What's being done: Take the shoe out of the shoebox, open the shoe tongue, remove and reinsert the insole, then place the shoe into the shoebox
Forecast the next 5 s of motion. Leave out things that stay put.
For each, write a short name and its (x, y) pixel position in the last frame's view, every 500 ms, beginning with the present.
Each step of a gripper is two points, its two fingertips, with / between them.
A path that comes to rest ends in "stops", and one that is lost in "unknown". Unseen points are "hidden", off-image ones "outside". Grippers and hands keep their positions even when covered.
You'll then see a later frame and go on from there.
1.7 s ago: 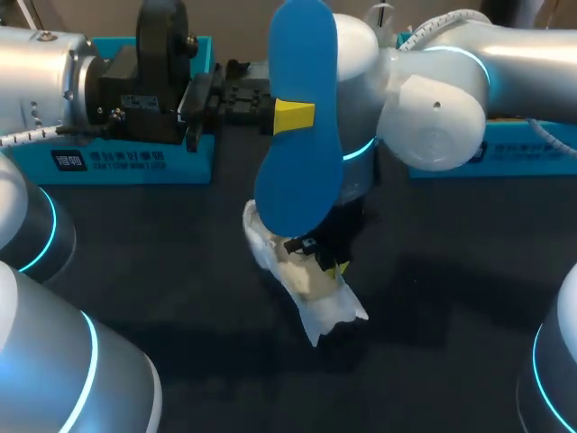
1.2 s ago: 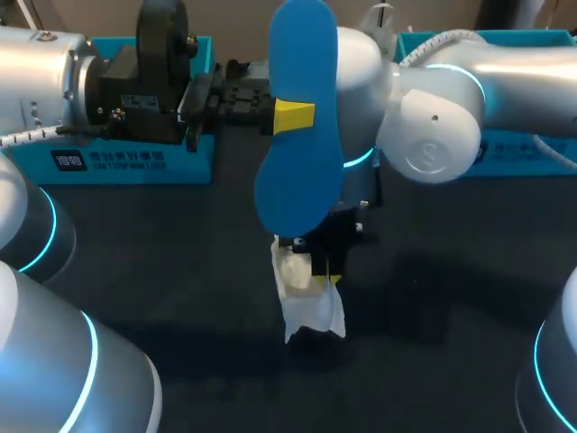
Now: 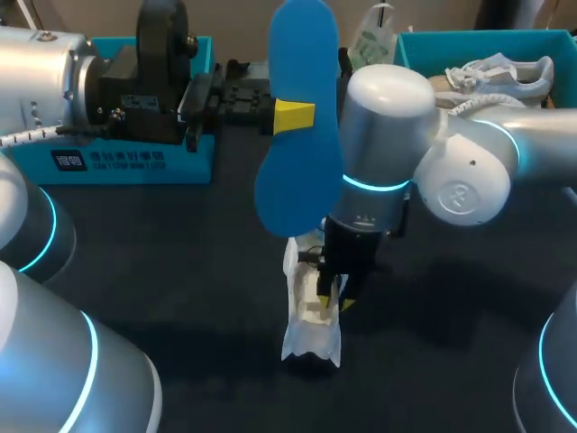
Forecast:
black and blue insole: (301, 122) (301, 122) (301, 122) (301, 122) (301, 122) (301, 121) (301, 121) (301, 120) (306, 128) (307, 138) (305, 147)
robot's left gripper: (312, 113)/(312, 115) (312, 113)/(312, 115) (312, 113)/(312, 115) (312, 113)/(312, 115) (312, 113)/(312, 115) (312, 113)/(312, 115) (312, 113)/(312, 115) (312, 123)/(311, 126) (314, 131)/(313, 134) (320, 140)/(319, 143) (310, 155)/(310, 158)
robot's right gripper: (327, 306)/(339, 307) (312, 278)/(360, 284) (334, 265)/(381, 275) (346, 220)/(384, 243) (357, 195)/(384, 225) (367, 173)/(381, 209) (375, 163)/(378, 204) (379, 171)/(378, 212) stops

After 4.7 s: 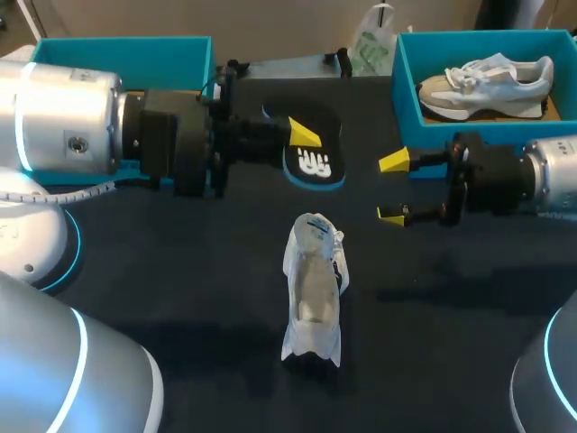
black and blue insole: (307, 143) (303, 149) (298, 155) (295, 166) (305, 184) (313, 192) (315, 196) stops
robot's left gripper: (319, 146)/(318, 149) (308, 158)/(308, 160) (298, 170)/(298, 172) (300, 175)/(300, 177) (313, 195)/(312, 197) (321, 202)/(321, 204) (322, 209)/(322, 211) stops
robot's right gripper: (380, 170)/(378, 212) (379, 170)/(378, 212) (379, 170)/(378, 212) (380, 170)/(378, 212) (379, 170)/(378, 211) (366, 168)/(365, 208) (360, 166)/(360, 207) (335, 158)/(338, 199) (321, 172)/(324, 202) (315, 176)/(318, 199) (312, 178)/(314, 192)

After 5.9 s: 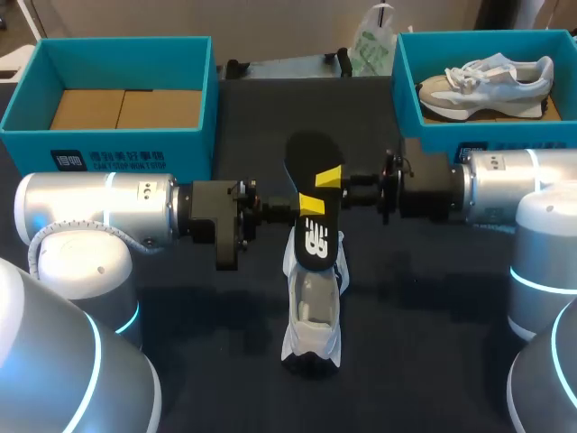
robot's left gripper: (323, 211)/(323, 212) (323, 211)/(323, 212) (323, 211)/(323, 212) (321, 208)/(319, 218) (286, 177)/(272, 210) (275, 168)/(253, 204) (289, 120)/(252, 165) (315, 118)/(265, 153) (341, 126)/(285, 147) (342, 134)/(283, 137) (349, 117)/(289, 123)
robot's right gripper: (315, 184)/(316, 193) (315, 184)/(315, 192) (316, 186)/(316, 190) (314, 187)/(314, 189) (315, 195)/(315, 197) stops

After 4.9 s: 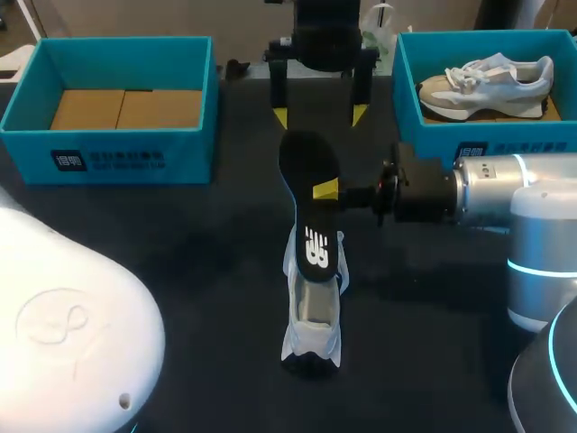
robot's left gripper: (348, 122)/(288, 125) (336, 120)/(278, 133) (323, 111)/(268, 137) (305, 127)/(258, 159) (285, 132)/(247, 164) (275, 135)/(247, 170) (267, 145)/(252, 184) (280, 146)/(272, 186) (288, 149)/(287, 189) (305, 165)/(304, 189) (312, 170)/(310, 187)

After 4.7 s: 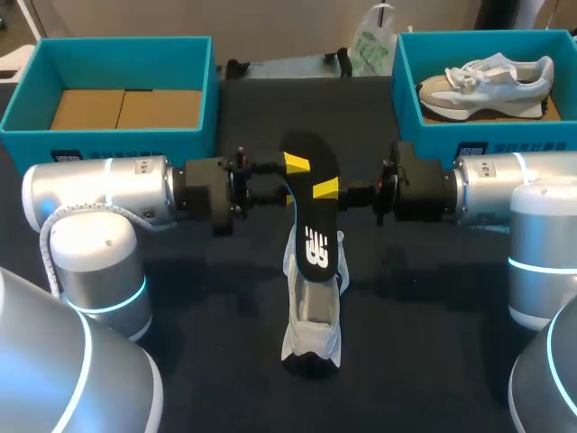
black and blue insole: (312, 203) (312, 203) (312, 203) (312, 203) (312, 205) (306, 212) (297, 219) (290, 225) (284, 232) (272, 239) (270, 270)
robot's left gripper: (308, 168)/(308, 189) (313, 170)/(311, 187) (314, 175)/(313, 185) (315, 175)/(314, 184) (315, 178)/(315, 180) (308, 183)/(308, 185) (301, 198)/(300, 200) (296, 195)/(296, 198) (298, 205)/(297, 209) (286, 216)/(286, 219) (294, 245)/(294, 249)
robot's right gripper: (313, 195)/(313, 196) (313, 195)/(313, 196) (313, 195)/(313, 196) (313, 195)/(313, 196) (312, 193)/(312, 199) (326, 188)/(331, 204) (335, 189)/(342, 197) (342, 197)/(357, 188) (351, 217)/(364, 189) (351, 228)/(364, 194) (353, 269)/(360, 227)

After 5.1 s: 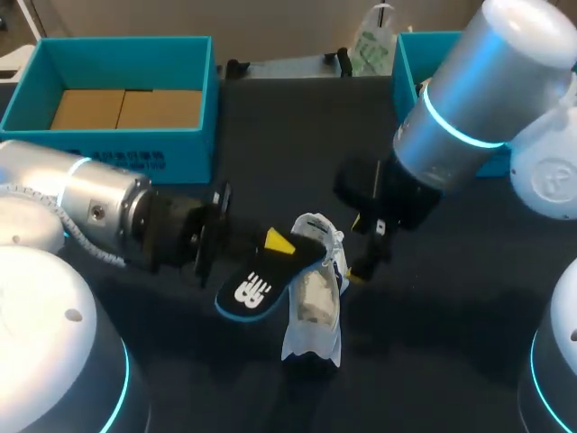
black and blue insole: (270, 276) (273, 296) (274, 317) (278, 334) (281, 329) (283, 332) (285, 333) (285, 330) (289, 327) (297, 321) (303, 317)
robot's left gripper: (292, 254)/(291, 257) (291, 276)/(290, 280) (294, 301)/(293, 305) (299, 315)/(298, 318) (301, 318)/(300, 321) (301, 319)/(300, 323) (303, 321)/(302, 325) (300, 319)/(299, 322) (303, 317)/(302, 321) (310, 313)/(309, 317) (315, 311)/(314, 315)
robot's right gripper: (351, 277)/(358, 234) (347, 288)/(355, 248) (351, 311)/(355, 269) (350, 328)/(353, 285) (350, 331)/(351, 287) (345, 332)/(345, 288) stops

